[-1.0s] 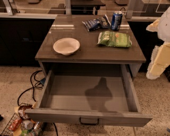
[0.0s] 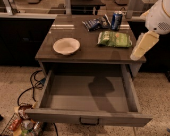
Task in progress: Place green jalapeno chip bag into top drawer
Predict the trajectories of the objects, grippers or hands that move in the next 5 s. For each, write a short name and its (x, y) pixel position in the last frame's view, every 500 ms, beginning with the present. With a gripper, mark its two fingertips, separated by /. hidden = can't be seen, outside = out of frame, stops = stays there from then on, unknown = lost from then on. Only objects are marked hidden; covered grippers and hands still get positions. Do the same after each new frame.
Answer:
green jalapeno chip bag: (115, 39) (115, 39) (115, 39) (115, 39) (115, 39) (115, 39) (115, 38) (115, 37) (116, 36) (117, 37) (118, 41)
robot gripper: (133, 58)/(141, 16) (125, 53)/(134, 20) (117, 48)/(127, 23) (110, 44)/(121, 26) (107, 43)/(118, 28) (105, 43)/(114, 30) (104, 42)/(110, 31) (106, 39)/(110, 32) (107, 38)/(109, 33) (108, 38)/(110, 33) (109, 42)/(112, 36)

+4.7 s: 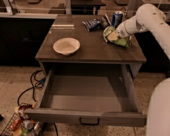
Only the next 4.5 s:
green jalapeno chip bag: (117, 37) (119, 43) (120, 50) (118, 59) (107, 67) (99, 74) (97, 77) (97, 78) (93, 84) (90, 89)
robot gripper: (108, 39)/(111, 33) (109, 44)/(113, 38) (111, 50)/(115, 43) (108, 60)/(112, 51) (100, 71)/(101, 61) (93, 79)/(92, 67) (93, 82)/(91, 70) (93, 84)/(90, 71) (92, 85)/(88, 70) (91, 87)/(87, 69)

